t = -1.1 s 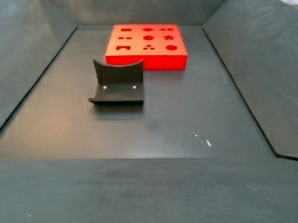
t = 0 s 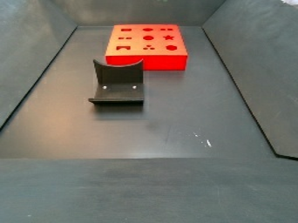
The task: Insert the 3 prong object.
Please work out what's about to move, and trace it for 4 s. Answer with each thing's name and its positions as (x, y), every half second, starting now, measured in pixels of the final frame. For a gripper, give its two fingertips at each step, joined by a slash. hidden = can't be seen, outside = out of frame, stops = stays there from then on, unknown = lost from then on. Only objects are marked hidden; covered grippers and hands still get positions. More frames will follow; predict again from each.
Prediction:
green three-prong peg: (162, 0) (155, 4) (150, 10) (146, 16) (145, 20) (147, 23) (150, 23) stops
robot gripper: outside outside outside outside outside (139, 4)/(156, 2) (140, 6)/(157, 4) (142, 8)/(159, 6) (142, 13)/(160, 11)

